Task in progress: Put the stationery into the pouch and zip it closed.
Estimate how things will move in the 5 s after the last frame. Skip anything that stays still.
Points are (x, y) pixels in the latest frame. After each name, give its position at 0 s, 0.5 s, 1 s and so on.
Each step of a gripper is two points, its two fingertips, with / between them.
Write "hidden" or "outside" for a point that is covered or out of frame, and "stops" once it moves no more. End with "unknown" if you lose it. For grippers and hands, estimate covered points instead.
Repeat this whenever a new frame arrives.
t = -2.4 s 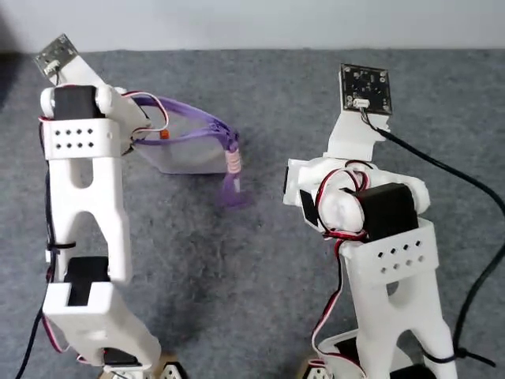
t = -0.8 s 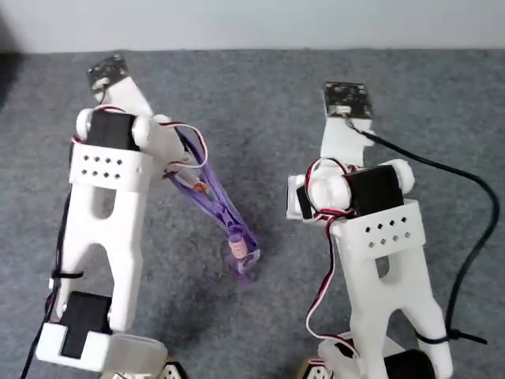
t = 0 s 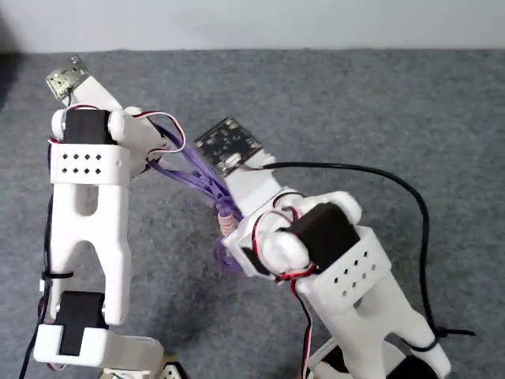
clear zip pouch with purple trim: (193, 171) (192, 169) (193, 170) (199, 168) (207, 164) (210, 167) (208, 171) (208, 168) (208, 167) (208, 165) (205, 165)
left gripper: (151, 142)/(147, 148) (151, 142)/(147, 148) (151, 142)/(147, 148) (171, 129)/(155, 141) (195, 113)/(166, 133) (201, 100)/(161, 133) (198, 139)/(146, 166) (225, 205)/(168, 201) (239, 198)/(188, 193) (228, 182)/(183, 187) (214, 177)/(188, 181)
right gripper: (262, 205)/(229, 235) (244, 207)/(217, 231) (235, 213)/(223, 223) (232, 213)/(224, 219) (230, 210)/(222, 216) (226, 193)/(217, 199) (222, 163)/(214, 169) (224, 154)/(216, 160) (230, 156)/(222, 162) (236, 163)/(228, 169) (232, 163)/(224, 169)

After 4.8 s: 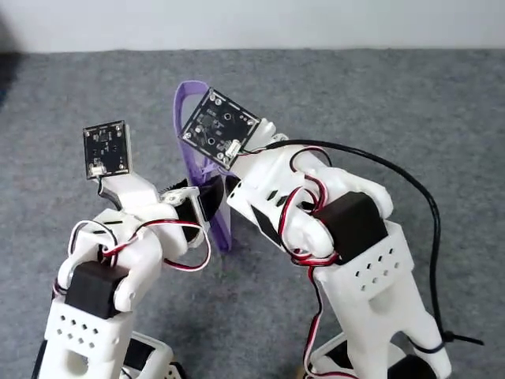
clear zip pouch with purple trim: (205, 166) (204, 164) (203, 163) (205, 164) (206, 163) (203, 163) (229, 175) (261, 191) (286, 209) (298, 226) (298, 228)
left gripper: (221, 176)/(187, 181) (204, 178)/(190, 181) (197, 173)/(189, 176) (196, 172)/(188, 175) (196, 172)/(188, 175) (194, 175)/(187, 178) (208, 169)/(184, 173) (225, 161)/(182, 166) (215, 151)/(163, 159) (163, 145)/(124, 156) (126, 161)/(108, 166)
right gripper: (234, 170)/(226, 176) (228, 152)/(221, 158) (222, 120)/(215, 126) (225, 91)/(218, 98) (232, 73)/(225, 79) (254, 62)/(249, 69) (289, 77)/(284, 84) (327, 99)/(322, 106) (360, 131)/(354, 137) (382, 170)/(372, 177) (392, 183)/(366, 195)

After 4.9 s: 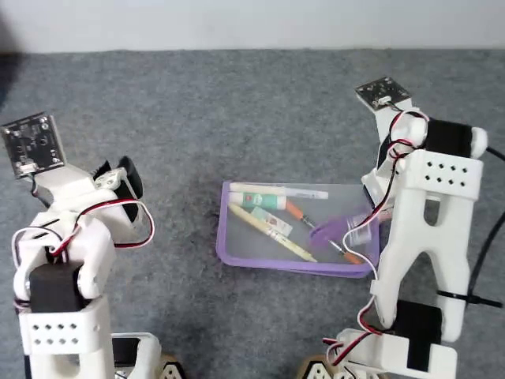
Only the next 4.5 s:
left gripper: (125, 156)/(107, 161) (127, 178)/(112, 184) (128, 201)/(116, 206) (129, 223)/(120, 229) (145, 252)/(139, 254) (147, 256)/(140, 257) stops
right gripper: (392, 178)/(366, 190) (389, 202)/(364, 212) (386, 226)/(362, 233) (383, 250)/(360, 255) (363, 264)/(355, 265) stops

